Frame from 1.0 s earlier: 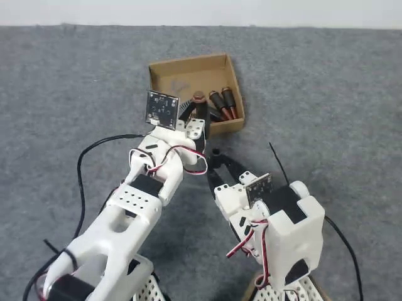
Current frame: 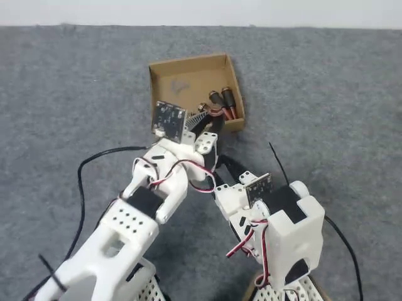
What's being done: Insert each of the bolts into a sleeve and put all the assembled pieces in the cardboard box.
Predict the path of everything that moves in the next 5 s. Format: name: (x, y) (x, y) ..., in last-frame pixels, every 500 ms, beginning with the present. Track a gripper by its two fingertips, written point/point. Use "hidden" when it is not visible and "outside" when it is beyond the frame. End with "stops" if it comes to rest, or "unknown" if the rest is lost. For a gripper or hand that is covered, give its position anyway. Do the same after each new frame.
copper bolt: (214, 116) (216, 122) (217, 131) (219, 141) (220, 151) (222, 152) (223, 154) (223, 153) (224, 153) (219, 136) (203, 87)
black sleeve: hidden hidden hidden hidden (220, 154) (222, 154) (223, 154) (223, 154) (224, 153) (219, 136) (203, 86)
left gripper: (209, 114)/(219, 117) (212, 120)/(221, 122) (211, 127)/(227, 132) (211, 133)/(233, 142) (210, 140)/(239, 151) (162, 122)/(196, 123) (112, 121)/(129, 119) (100, 136)/(103, 136) (106, 156)/(109, 155) (112, 176)/(117, 176) (114, 179)/(119, 178)
right gripper: (211, 159)/(221, 156) (212, 159)/(222, 156) (213, 159)/(224, 156) (215, 158)/(225, 155) (217, 157)/(227, 154) (217, 156)/(228, 153) (218, 156)/(229, 153) (218, 156)/(229, 153) (218, 155)/(229, 152) (212, 137)/(225, 134) (196, 93)/(209, 89)

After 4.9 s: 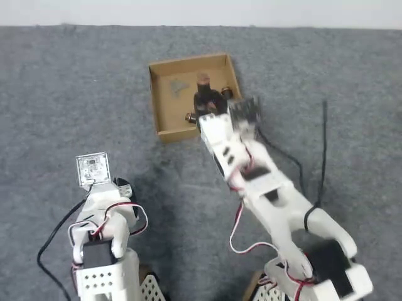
copper bolt: (205, 90) (197, 76) (193, 87) hidden hidden (193, 102) stops
black sleeve: (204, 90) (196, 73) (192, 84) hidden hidden (192, 98) stops
left gripper: (114, 179)/(119, 178) (114, 179)/(119, 178) (114, 179)/(119, 178) (114, 179)/(119, 178) (114, 178)/(118, 178) (113, 177)/(118, 176) (114, 178)/(119, 177) (118, 182)/(122, 181) (121, 185)/(126, 185) (123, 190)/(127, 189) (123, 191)/(128, 191)
right gripper: (198, 95)/(211, 92) (189, 83)/(203, 79) (188, 90)/(200, 86) (187, 99)/(198, 94) (187, 100)/(202, 95) (199, 97)/(215, 93) (221, 111)/(235, 108) (243, 149)/(253, 147) (266, 187)/(271, 186) (268, 204)/(273, 203) (268, 209)/(273, 208)

